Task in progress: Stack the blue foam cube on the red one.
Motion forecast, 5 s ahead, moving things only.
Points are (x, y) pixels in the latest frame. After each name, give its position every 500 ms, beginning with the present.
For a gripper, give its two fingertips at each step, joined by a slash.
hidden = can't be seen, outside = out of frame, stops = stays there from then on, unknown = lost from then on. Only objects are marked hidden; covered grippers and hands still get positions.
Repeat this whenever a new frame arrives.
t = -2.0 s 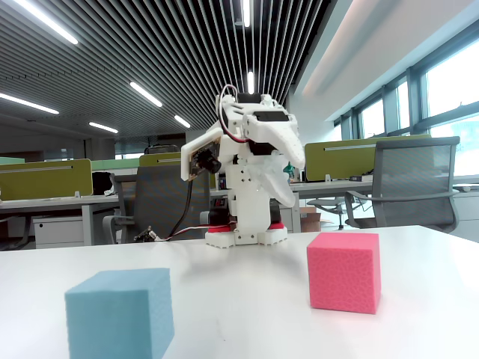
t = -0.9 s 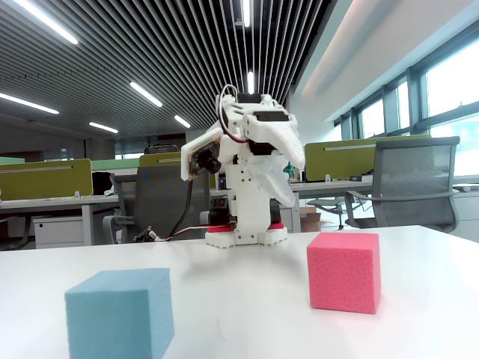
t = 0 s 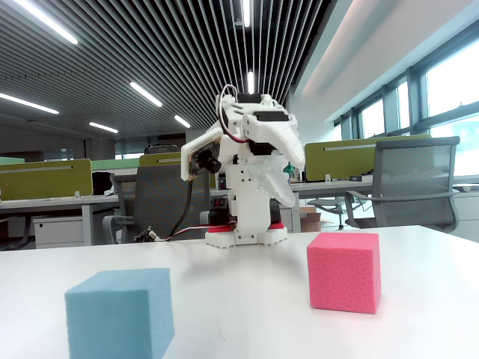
blue foam cube: (121, 320) (121, 320) (121, 320) (121, 320) (121, 320) (123, 319) (126, 315) (127, 250) (235, 133) (310, 143) (334, 200)
white robot gripper: (302, 168)/(291, 206) (278, 135)/(272, 178) (171, 135)/(190, 178) (64, 135)/(109, 178) (85, 250)/(123, 254) (109, 286)/(137, 274) (122, 299)/(145, 281) (124, 222)/(147, 220) (239, 97)/(228, 111) (324, 114)/(296, 125) (352, 175)/(319, 178)

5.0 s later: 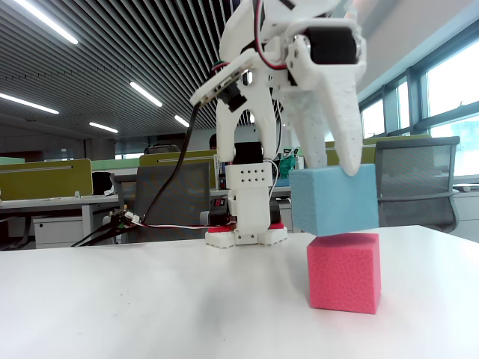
blue foam cube: (334, 200) (337, 214) stops
white robot gripper: (352, 175)/(319, 178) (356, 191)/(323, 191) (349, 156)/(315, 172) (309, 88)/(291, 123) (304, 102)/(289, 137) (306, 136)/(292, 168) (309, 170)/(295, 199) (307, 177)/(294, 205) (297, 175)/(289, 207) (299, 168)/(289, 207) (299, 168)/(289, 207)

